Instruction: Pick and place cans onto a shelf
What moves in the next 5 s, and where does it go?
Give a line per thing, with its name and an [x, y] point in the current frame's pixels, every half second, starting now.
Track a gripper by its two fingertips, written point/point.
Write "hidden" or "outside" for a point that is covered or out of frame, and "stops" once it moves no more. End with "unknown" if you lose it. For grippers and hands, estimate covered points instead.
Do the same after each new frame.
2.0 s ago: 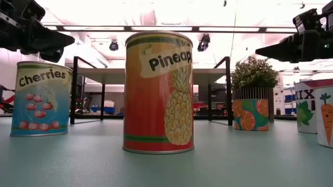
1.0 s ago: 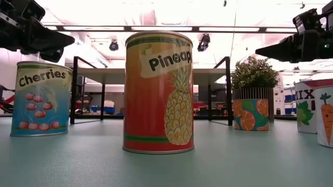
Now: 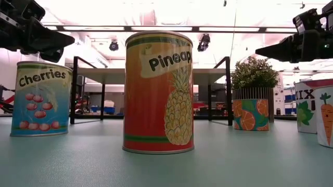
robot's left gripper: [73, 41]/[73, 41] [73, 41]/[73, 41] [73, 41]/[73, 41] [73, 41]/[73, 41] [73, 41]/[73, 41] [73, 5]/[73, 5] [75, 4]/[75, 4] outside outside [32, 36]/[32, 36] [26, 35]/[35, 31]
robot's right gripper: [258, 56]/[258, 56] [258, 56]/[258, 56] [258, 56]/[258, 56] [258, 56]/[258, 56] [258, 56]/[258, 56] [258, 56]/[258, 56] [257, 54]/[257, 54] [259, 26]/[259, 26] [261, 17]/[261, 17] stops

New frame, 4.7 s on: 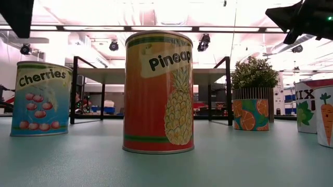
blue cherries can: [42, 99] [42, 99] [42, 99] [42, 99] [42, 99] [42, 99] [75, 64] [108, 29] [128, 18] [128, 43] [127, 51]
robot's left gripper: [25, 38]/[25, 37] [27, 37]/[43, 32] [30, 42]/[47, 34] [41, 49]/[60, 39] [38, 63]/[58, 57] [36, 72]/[56, 69] [38, 81]/[56, 78] [74, 25]/outside [135, 1]/outside [127, 40]/[130, 36] [125, 47]/[127, 42]

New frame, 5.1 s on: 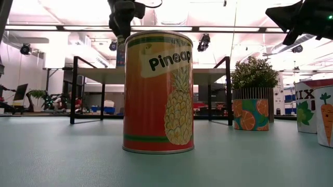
blue cherries can: [126, 52] [129, 53] [128, 55] [126, 56] [126, 56] [126, 56] [123, 58] [116, 61] stops
robot's left gripper: [125, 47]/[127, 42] [127, 48]/[130, 45] [126, 53]/[128, 49] [123, 53]/[126, 49] [124, 35]/[131, 29] [126, 45]/[126, 45] [121, 51]/[121, 51] [115, 52]/[115, 52] [118, 41]/[118, 41] [107, 56]/[107, 56] [112, 54]/[112, 54]

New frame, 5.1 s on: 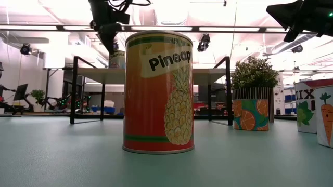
peaches can: hidden hidden hidden hidden hidden hidden hidden hidden hidden [109, 4] [134, 8]
robot's left gripper: [112, 54]/[112, 54] [138, 28]/[138, 28] outside outside outside outside outside outside outside outside outside
robot's right gripper: [262, 12]/[262, 12] [260, 16]/[260, 16] [261, 15]/[261, 15] [264, 8]/[264, 8] [265, 1]/[265, 1] [265, 2]/[265, 2] [264, 3]/[264, 3] stops

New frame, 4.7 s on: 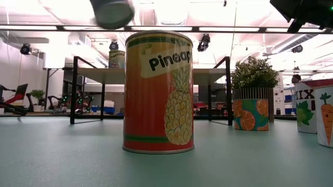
peaches can: [109, 4] [150, 10] [143, 35] [121, 40] [112, 50] [110, 54] stops
robot's left gripper: outside [142, 7]/outside [136, 29]/[144, 21] [120, 32]/[119, 27] [113, 41]/[112, 38] [113, 41]/[112, 39] [119, 21]/[118, 16] [114, 22]/[115, 22] [110, 32]/[110, 32] [95, 50]/[95, 50] [98, 49]/[98, 49]
robot's right gripper: [264, 4]/[264, 4] [263, 5]/[263, 5] [262, 8]/[262, 8] [262, 9]/[262, 9] [262, 9]/[262, 9] [262, 9]/[262, 9] [262, 9]/[262, 9] [261, 9]/[261, 9] [247, 20]/[247, 20] [211, 9]/[211, 9] [178, 22]/[178, 22]

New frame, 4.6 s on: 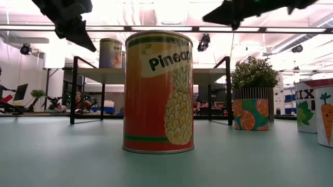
robot's left gripper: [95, 51]/[95, 51] [98, 49]/[98, 49] [102, 50]/[102, 50] [101, 50]/[101, 50] [101, 50]/[101, 50] [100, 50]/[100, 50] [98, 52]/[98, 52] [98, 53]/[98, 53] [97, 51]/[97, 51] [101, 49]/[101, 49] [101, 48]/[101, 48]
robot's right gripper: [203, 13]/[203, 13] [172, 26]/[172, 26] [146, 44]/[146, 44] [133, 54]/[133, 54] [125, 52]/[125, 52] [124, 50]/[124, 50] [126, 51]/[126, 51] [123, 51]/[123, 51] [127, 56]/[127, 56] [146, 49]/[146, 49] [160, 50]/[160, 50]

